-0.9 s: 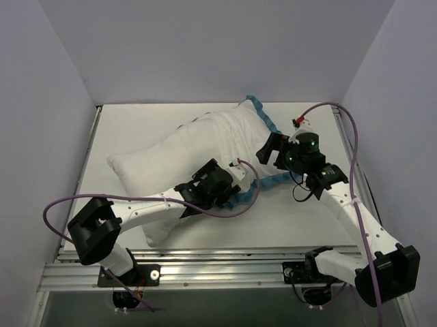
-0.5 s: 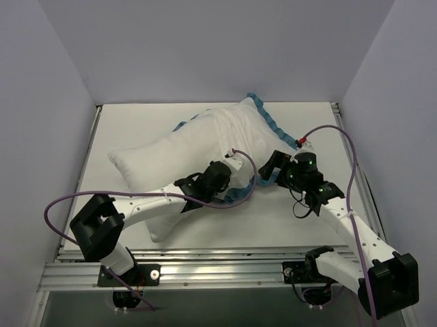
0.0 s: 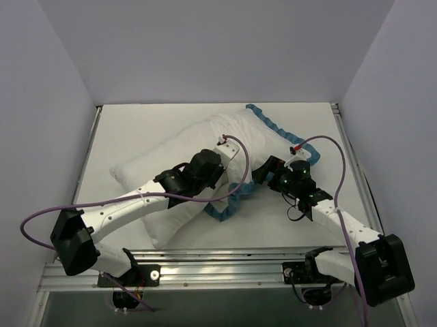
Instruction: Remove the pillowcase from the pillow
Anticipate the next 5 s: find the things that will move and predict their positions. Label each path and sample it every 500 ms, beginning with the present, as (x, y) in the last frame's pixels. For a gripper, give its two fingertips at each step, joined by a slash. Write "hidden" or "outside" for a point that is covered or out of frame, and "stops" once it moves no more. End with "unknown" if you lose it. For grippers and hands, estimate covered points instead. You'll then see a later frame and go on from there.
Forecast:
white pillow: (189, 172) (188, 171) (185, 167) (182, 158) (164, 158) (146, 162) (145, 166) (146, 169) stops
white pillowcase with blue trim: (253, 151) (250, 151) (248, 149) (259, 151) (301, 144) (319, 140) (301, 150) (294, 159) stops
robot's left gripper: (216, 169)/(216, 169) (212, 169)/(212, 169) (183, 158)/(183, 158) (165, 152)/(165, 152) (123, 162)/(123, 162) (137, 144)/(137, 144) (139, 152)/(159, 149) (105, 140)/(133, 134) (39, 176)/(73, 164) (44, 213)/(76, 201) (51, 216)/(83, 204)
robot's right gripper: (252, 173)/(269, 180) (258, 168)/(260, 168) (300, 133)/(302, 135) (324, 114)/(325, 115) (368, 80)/(369, 82) (313, 71)/(315, 72) (243, 156)/(257, 158) (261, 121)/(288, 123) (343, 127)/(380, 137) (353, 168)/(389, 179) (350, 171)/(386, 182)

